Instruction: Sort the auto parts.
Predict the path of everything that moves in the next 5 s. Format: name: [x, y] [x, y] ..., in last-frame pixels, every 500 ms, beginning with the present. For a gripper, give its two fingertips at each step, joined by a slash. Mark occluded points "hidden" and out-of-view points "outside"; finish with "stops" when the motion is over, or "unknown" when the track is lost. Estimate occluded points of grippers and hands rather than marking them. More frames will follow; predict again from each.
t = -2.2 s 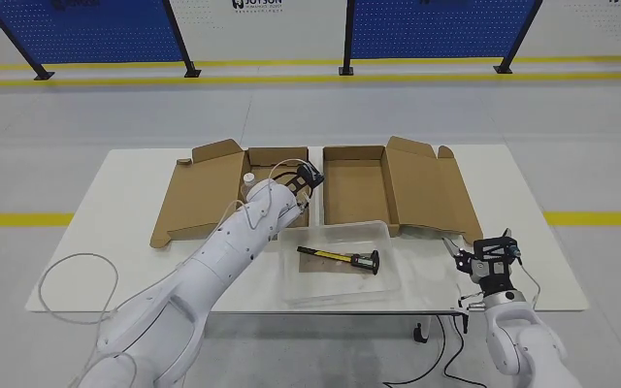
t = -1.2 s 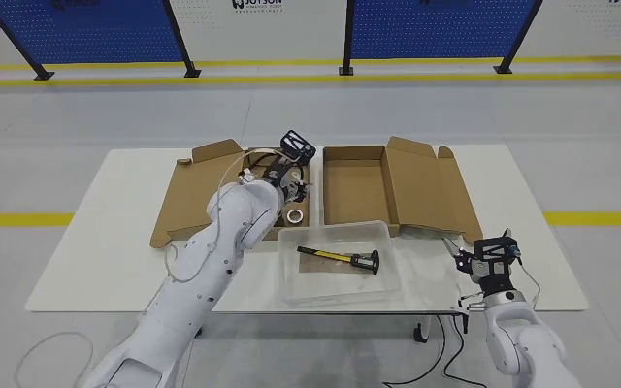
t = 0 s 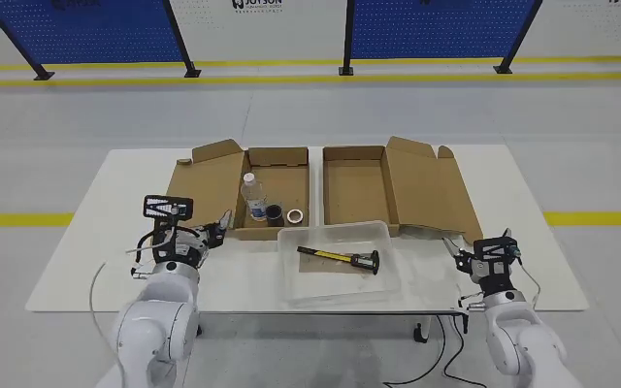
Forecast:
robot's right gripper: [444, 238]/[506, 230] [424, 230]/[485, 217] [378, 263]/[422, 222] [373, 285]/[411, 241] [363, 280]/[403, 237] [355, 267]/[393, 224] [357, 275]/[388, 228] [357, 275]/[386, 227] [357, 275]/[386, 227] [354, 280]/[379, 232] [355, 285]/[371, 241]

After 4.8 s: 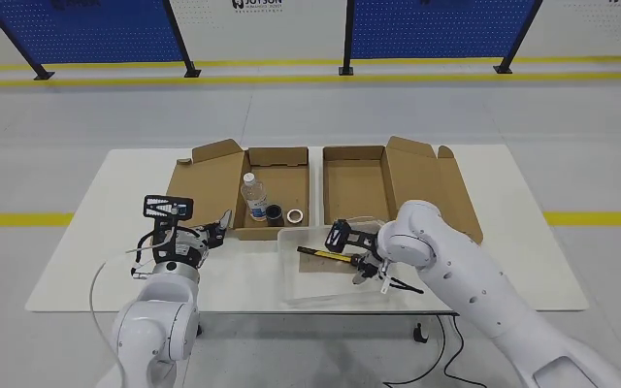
black and yellow digital caliper: [343, 258] [343, 258] [343, 258] [342, 260] [338, 264] [334, 267] [331, 265] [329, 263] [334, 246] [343, 220] [352, 194]
robot's right gripper: [355, 283]/[375, 235] [360, 277]/[369, 252] [357, 274]/[365, 247] [353, 274]/[360, 252] [348, 282]/[355, 261] [348, 282]/[356, 259] [349, 279]/[352, 269] [342, 277]/[345, 267] [339, 260]/[345, 250] [334, 249]/[340, 243] [347, 225]/[354, 220]

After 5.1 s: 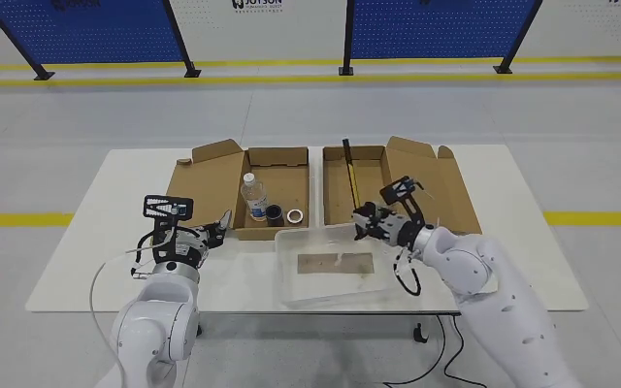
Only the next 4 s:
black and yellow digital caliper: [354, 189] [371, 182] [387, 175] [392, 175] [389, 179] [377, 190] [367, 199] stops
robot's right gripper: [355, 214]/[363, 210] [391, 181]/[401, 180] [391, 181]/[400, 181] [385, 193]/[394, 194] [383, 195]/[398, 196] [378, 188]/[405, 189] [405, 176]/[442, 178] [456, 202]/[501, 201] [446, 220]/[490, 213]

